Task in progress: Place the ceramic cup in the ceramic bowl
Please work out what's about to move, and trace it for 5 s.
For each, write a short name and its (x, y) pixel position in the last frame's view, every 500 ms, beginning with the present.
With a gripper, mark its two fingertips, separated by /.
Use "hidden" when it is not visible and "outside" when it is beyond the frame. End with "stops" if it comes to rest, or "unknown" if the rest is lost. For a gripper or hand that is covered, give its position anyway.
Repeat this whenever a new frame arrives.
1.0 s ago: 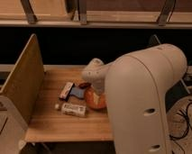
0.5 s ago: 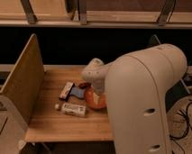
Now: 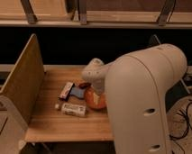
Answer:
robot's right gripper: (98, 103)/(110, 89) (98, 103)/(110, 89) (98, 102)/(110, 88) (102, 94)/(111, 84) (102, 85)/(111, 71) (101, 84)/(109, 68) (98, 87)/(106, 72) (97, 88)/(104, 77) (101, 84)/(104, 80) (109, 72)/(109, 71) (111, 63)/(112, 62)

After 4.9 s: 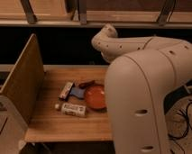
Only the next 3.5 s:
white ceramic cup: hidden (112, 79) (107, 85) (100, 86) (99, 89) (98, 91) stops
robot's right gripper: (112, 63)/(112, 62) (105, 79)/(106, 78) (101, 87)/(102, 86) (94, 88)/(95, 87) (93, 92)/(95, 88) (91, 96)/(97, 84) (90, 98)/(98, 82) (89, 91)/(97, 74)

